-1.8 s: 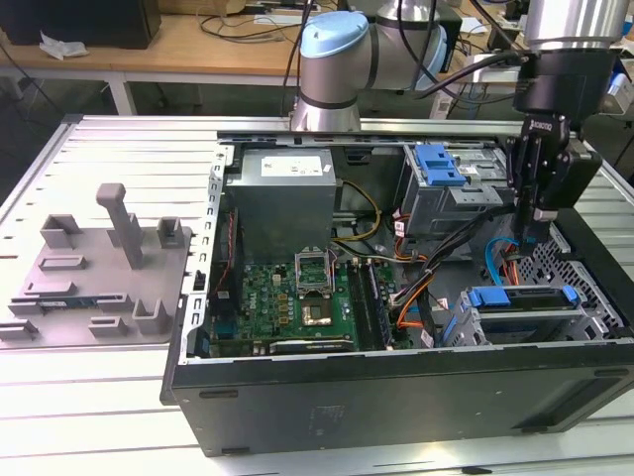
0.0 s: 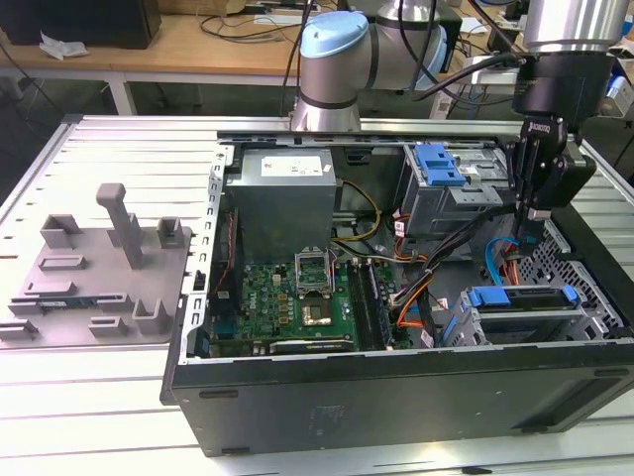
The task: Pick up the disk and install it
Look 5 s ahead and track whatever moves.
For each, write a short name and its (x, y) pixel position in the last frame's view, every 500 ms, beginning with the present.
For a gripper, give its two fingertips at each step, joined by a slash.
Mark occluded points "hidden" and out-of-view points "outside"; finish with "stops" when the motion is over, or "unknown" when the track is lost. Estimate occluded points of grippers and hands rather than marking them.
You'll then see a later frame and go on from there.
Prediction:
gripper: (527, 236)/(531, 239) (527, 237)/(530, 239) (530, 240)/(533, 242) (536, 243)/(539, 246) (541, 243)/(544, 246) (539, 245)/(542, 249) (543, 250)/(546, 254) (542, 247)/(545, 251) (543, 245)/(545, 250) stops

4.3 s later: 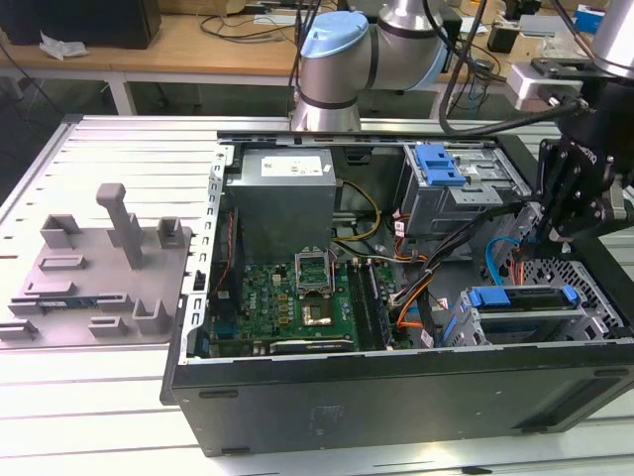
gripper: (544, 246)/(546, 251) (545, 242)/(547, 247) (542, 243)/(544, 248) (541, 244)/(543, 249) (542, 244)/(544, 249) (541, 245)/(543, 250) (541, 245)/(543, 250) (541, 246)/(544, 251) (543, 248)/(546, 253) (548, 253)/(551, 257) (552, 259)/(555, 264)

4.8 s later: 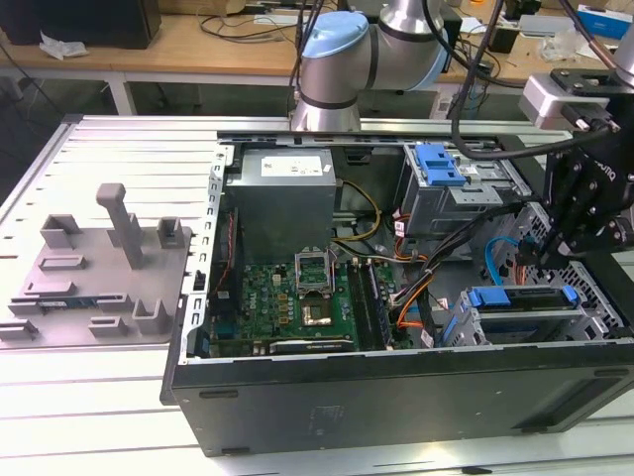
gripper: (550, 256)/(553, 261) (554, 262)/(556, 267) (555, 266)/(558, 271) (556, 268)/(559, 273) stops

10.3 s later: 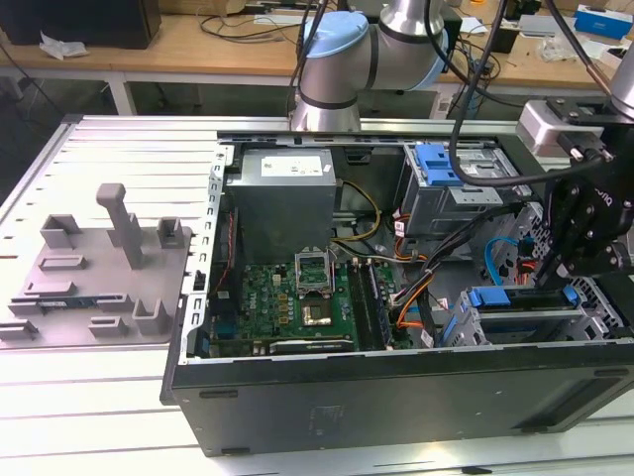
gripper: (550, 278)/(553, 283) (550, 279)/(552, 284) (548, 281)/(551, 286) (547, 283)/(550, 288) (545, 286)/(548, 291) (548, 273)/(554, 283) (555, 262)/(561, 273) (555, 262)/(561, 272) (555, 261)/(561, 272) (555, 261)/(561, 272) (549, 252)/(555, 262)

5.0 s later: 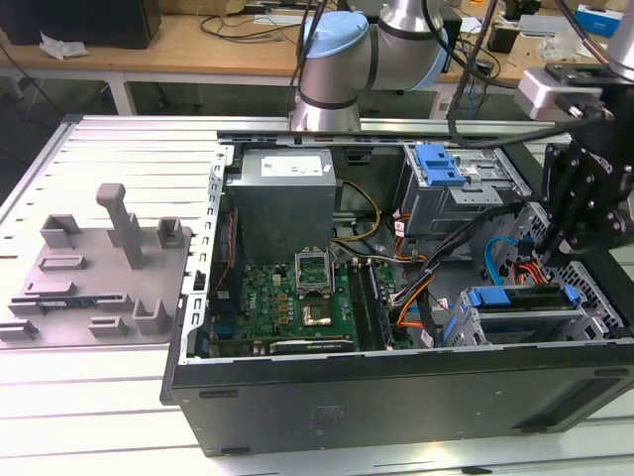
gripper: (549, 252)/(555, 262) (549, 253)/(556, 262) (531, 236)/(539, 242) (530, 238)/(537, 244) (527, 238)/(533, 244) (524, 238)/(531, 244) stops

